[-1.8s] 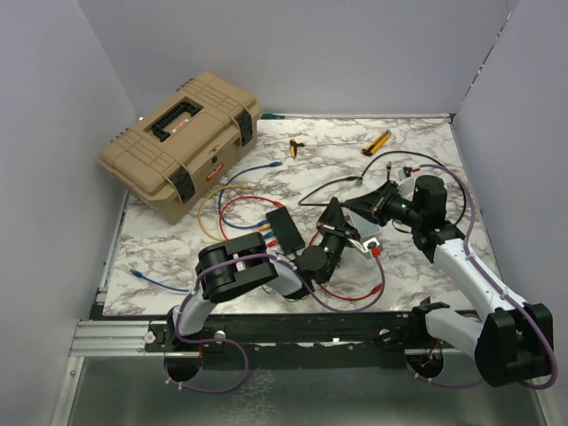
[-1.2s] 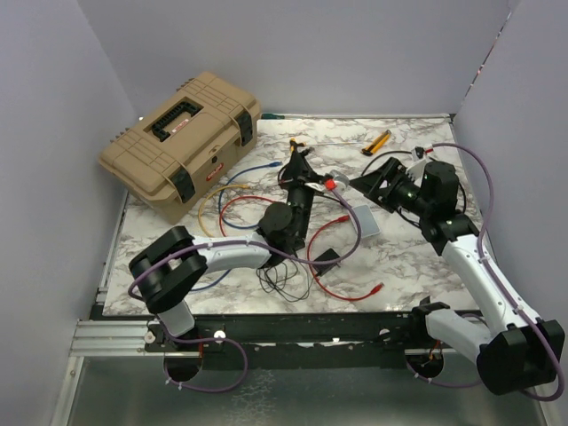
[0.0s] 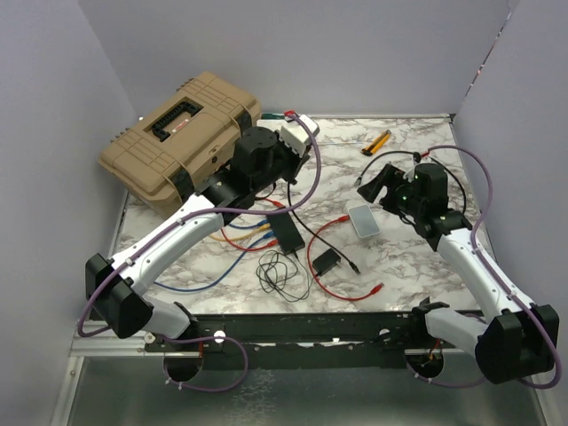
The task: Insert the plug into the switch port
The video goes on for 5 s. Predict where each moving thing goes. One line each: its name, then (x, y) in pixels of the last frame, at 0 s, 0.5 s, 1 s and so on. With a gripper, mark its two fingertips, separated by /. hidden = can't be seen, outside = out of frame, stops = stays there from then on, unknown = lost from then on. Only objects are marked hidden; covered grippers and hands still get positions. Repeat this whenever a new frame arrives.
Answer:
short black ethernet cable: (307, 227) (325, 271) (335, 278) (324, 279) stops
robot's left gripper: (307, 154)/(308, 155) (326, 208)/(327, 209) (334, 229)/(335, 230) (332, 239)/(333, 240) (334, 235)/(335, 236) (334, 235)/(335, 237) (332, 234)/(332, 235) (329, 232)/(333, 238) (328, 229)/(333, 236) (333, 229)/(334, 231) (329, 233)/(330, 234)
robot's right gripper: (360, 189)/(381, 199) (369, 206)/(390, 217) (368, 213)/(384, 224) (366, 216)/(379, 226) (366, 213)/(377, 222) (362, 213)/(371, 220) stops

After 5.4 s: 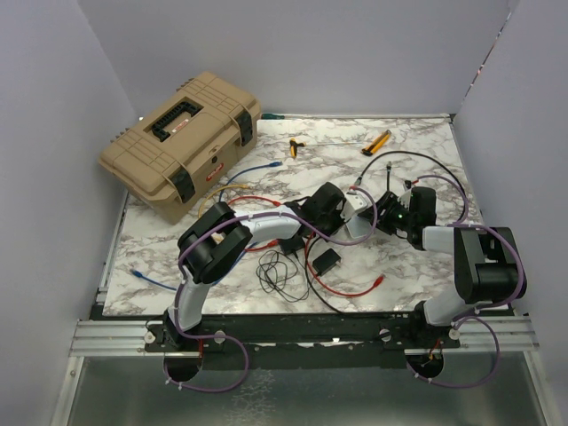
small grey-white network switch: (359, 222) (359, 222) (359, 222) (359, 222) (359, 222) (359, 221) (359, 221) (359, 220) (358, 219) (358, 218) (357, 209)
robot's right gripper: (359, 214)/(368, 221) (359, 214)/(368, 221) (359, 214)/(368, 221) (358, 214)/(367, 221) (358, 214)/(367, 220) (358, 213)/(367, 220) (357, 213)/(365, 219) (355, 213)/(362, 217) (355, 210)/(362, 214) (349, 209)/(357, 211) (350, 205)/(363, 209)

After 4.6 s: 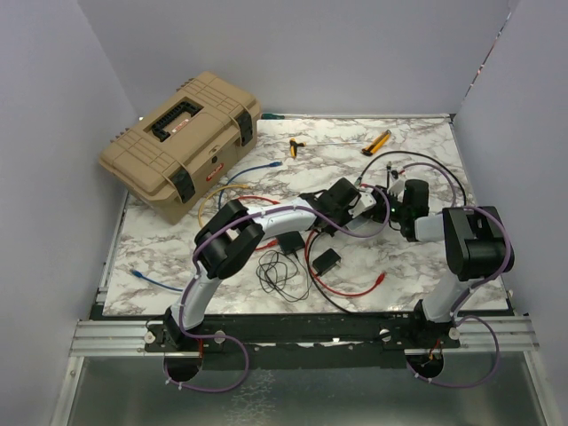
small grey-white network switch: (358, 217) (357, 206) (345, 196) (341, 193) stops
short black ethernet cable: (326, 276) (328, 275) (330, 260) stops
long black ethernet cable: (421, 186) (421, 186) (421, 186) (421, 186) (421, 188) (420, 201) (415, 209) (404, 214) (398, 218) stops
red ethernet cable: (332, 262) (331, 257) (329, 246) stops
black power adapter: (326, 261) (329, 258) (333, 251) stops
robot's left gripper: (336, 225)/(336, 226) (336, 215)/(337, 216) (325, 199)/(326, 200) (316, 179)/(331, 192) (279, 188)/(307, 201) (272, 188)/(301, 199) (284, 187)/(313, 195) (320, 196)/(347, 207) (348, 197)/(370, 204) (361, 196)/(375, 199) (362, 200)/(375, 202)
robot's right gripper: (349, 209)/(357, 211) (353, 201)/(368, 205) (371, 189)/(391, 196) (381, 184)/(397, 190) (387, 188)/(393, 190) (394, 201)/(395, 202) (390, 200)/(391, 200) (376, 205)/(376, 205) (371, 215)/(371, 215) (366, 221)/(367, 221) (367, 221)/(367, 221)

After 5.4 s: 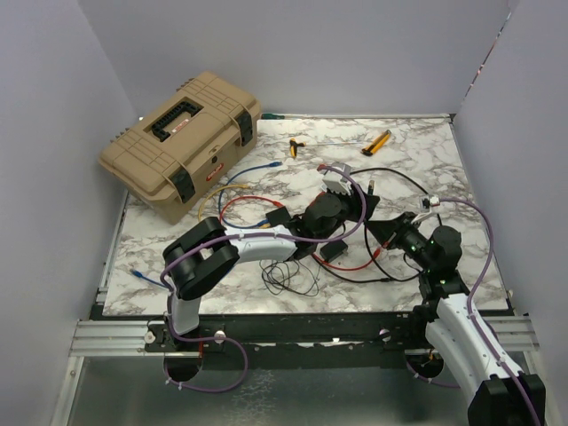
long black ethernet cable: (396, 221) (396, 221) (390, 221) (371, 233) (359, 241) stops
robot's left gripper: (367, 195)/(377, 196) (369, 194)/(372, 194) (355, 192)/(356, 193) (340, 204)/(341, 205) (332, 212)/(333, 213) (327, 214)/(328, 214) (325, 216)/(326, 217) (328, 213)/(329, 214) stops
robot's right gripper: (366, 222)/(367, 222) (366, 222)/(367, 222) (362, 223)/(369, 223) (355, 207)/(368, 210) (348, 186)/(362, 191) (343, 186)/(356, 188) (341, 189)/(353, 191) stops

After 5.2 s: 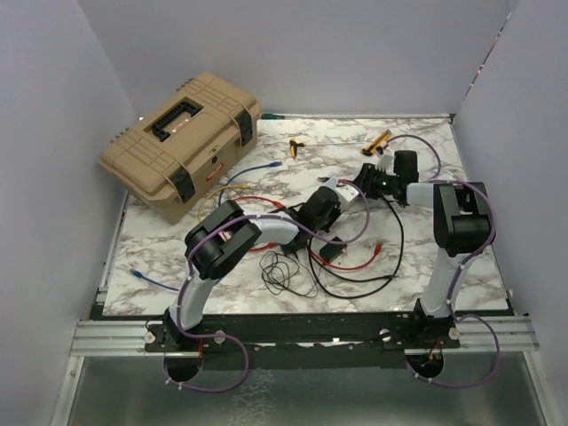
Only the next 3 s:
small grey-white network switch: (343, 193) (343, 195) (344, 196) (350, 200) (367, 196) (373, 198) (374, 199)
short black ethernet cable: (332, 256) (333, 258) (333, 259) (335, 261) (348, 263) stops
red ethernet cable: (329, 242) (331, 242) (331, 242) (333, 244) (343, 248) stops
robot's left gripper: (332, 214)/(332, 215) (330, 217)/(331, 218) (328, 218)/(328, 218) (334, 220)/(335, 221) (354, 211)/(355, 212) (358, 207)/(365, 213) (304, 175)/(333, 186)
robot's right gripper: (342, 192)/(350, 194) (342, 197)/(349, 198) (338, 198)/(345, 198) (345, 198)/(360, 199) (362, 191)/(383, 198) (375, 188)/(398, 199) (383, 181)/(410, 194)

